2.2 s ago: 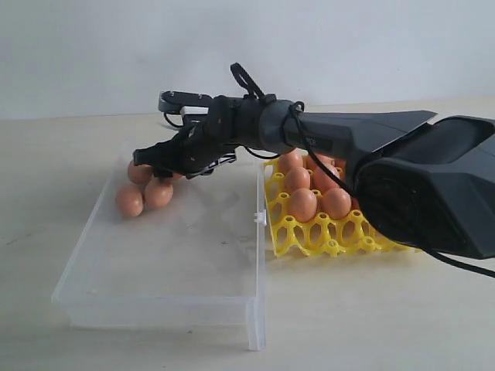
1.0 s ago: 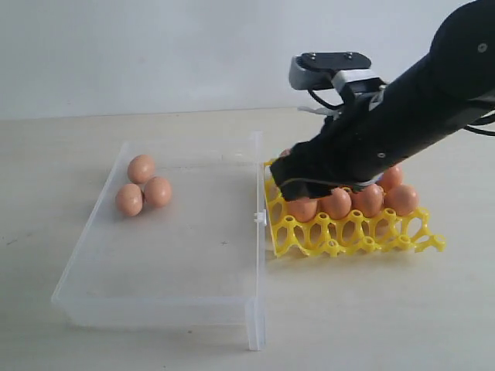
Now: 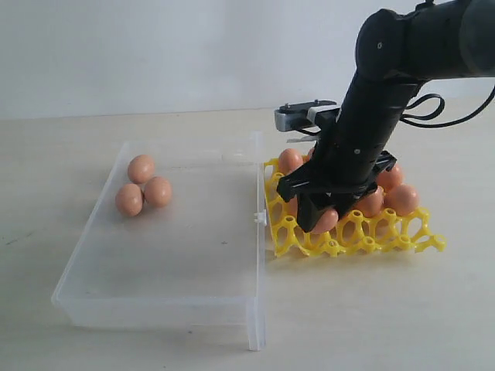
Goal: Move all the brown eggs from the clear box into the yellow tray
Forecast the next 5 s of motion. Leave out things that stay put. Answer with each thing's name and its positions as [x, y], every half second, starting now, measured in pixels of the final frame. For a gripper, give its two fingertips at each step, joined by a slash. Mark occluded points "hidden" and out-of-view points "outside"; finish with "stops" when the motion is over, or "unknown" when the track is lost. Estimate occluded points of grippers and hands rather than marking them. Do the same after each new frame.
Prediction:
brown egg: [323, 218] [320, 220] [319, 222] [312, 229] [309, 231] stops
brown egg: [158, 192] [158, 192] [158, 192] [158, 192] [158, 192] [158, 192] [158, 192] [158, 192] [159, 192] [162, 191] [154, 149]
robot's right gripper: [302, 228]/[332, 218] [300, 230]/[330, 220] [299, 233]/[328, 223] [295, 224]/[325, 214] [289, 199]/[320, 190] [184, 131]/[220, 125] [142, 149]/[174, 147] [142, 171]/[177, 169] [142, 178]/[176, 177] [145, 187]/[173, 186] [134, 141]/[164, 140]

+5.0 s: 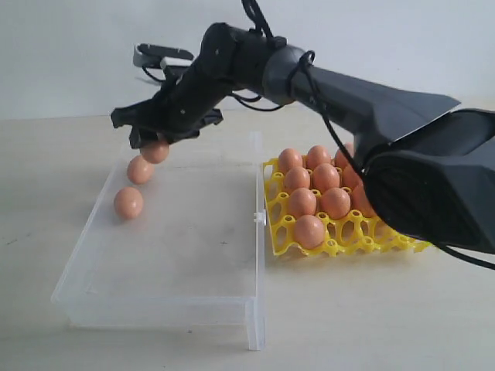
brown egg: [154, 149] [175, 116] [259, 163] [343, 210] [345, 218] [348, 225] [348, 227] [348, 228] stops
robot's right gripper: [134, 141]/[164, 140] [152, 105]/[185, 101] [297, 165]/[332, 159] [315, 191]/[349, 186] [327, 196]/[362, 190] [327, 205]/[361, 198] [325, 201]/[359, 195] [325, 202]/[359, 196] [320, 199]/[364, 192] [271, 173]/[303, 168] [127, 146]/[150, 141]

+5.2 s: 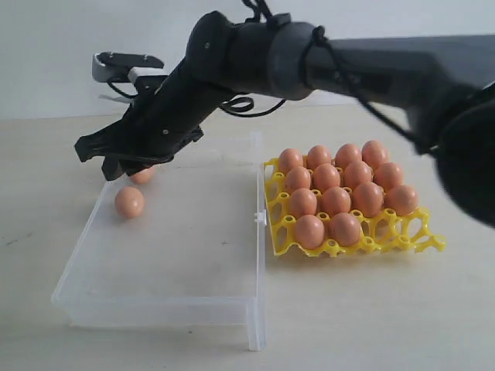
brown egg: [129, 202] [129, 202] [129, 202] [130, 198] [131, 193] [131, 181] [161, 160] hidden hidden hidden [382, 221]
robot's right gripper: [105, 174]/[126, 170] [107, 182]/[137, 179] [112, 182]/[147, 177] [110, 193]/[145, 190] [115, 199]/[144, 197] [114, 182]/[143, 178] [137, 175]/[166, 169] [241, 113]/[274, 110] [370, 189]/[407, 190] [365, 196]/[401, 197] [360, 198]/[396, 198]

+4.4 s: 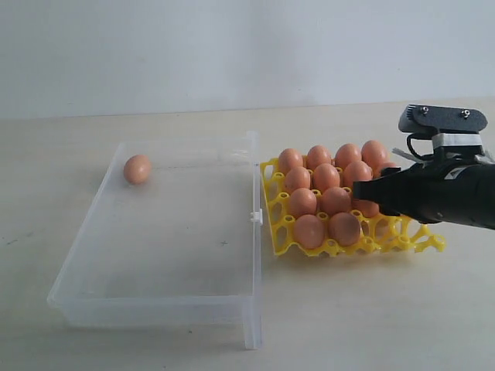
robot's right gripper: [371, 192]/[407, 193] [360, 198]/[396, 198] [360, 197]/[396, 197] [359, 198]/[395, 197] [360, 196]/[396, 195] [356, 194]/[400, 192] [357, 188]/[402, 187] [290, 254]/[313, 246] [237, 253]/[260, 243] [151, 209]/[177, 195] [116, 189]/[144, 182]

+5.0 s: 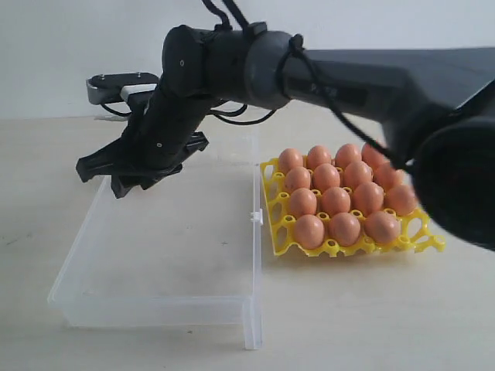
brown egg: hidden [137, 169] [137, 169] [137, 169] [136, 169] [134, 167] [129, 157] [135, 131] hidden hidden hidden
robot's right gripper: [116, 189]/[144, 182] [119, 158]/[153, 162] [123, 153]/[155, 160] [124, 162]/[155, 171] [124, 159]/[154, 169] [126, 161]/[153, 171] [117, 149]/[145, 156] [120, 122]/[151, 126] [184, 110]/[218, 109] [348, 175]/[384, 176] [376, 184]/[413, 185]

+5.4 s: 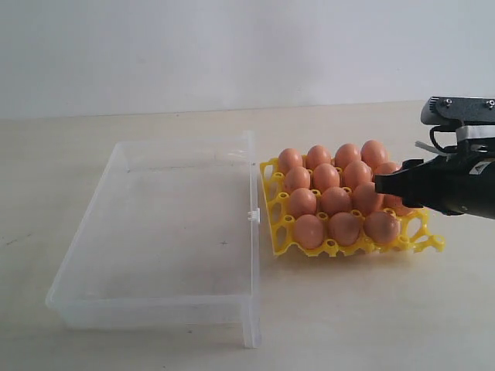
robot's right gripper: [393, 182]/[430, 182] [402, 196]/[440, 196] [398, 209]/[434, 212] [396, 201]/[440, 205] [429, 110]/[472, 119] outside outside outside outside outside outside

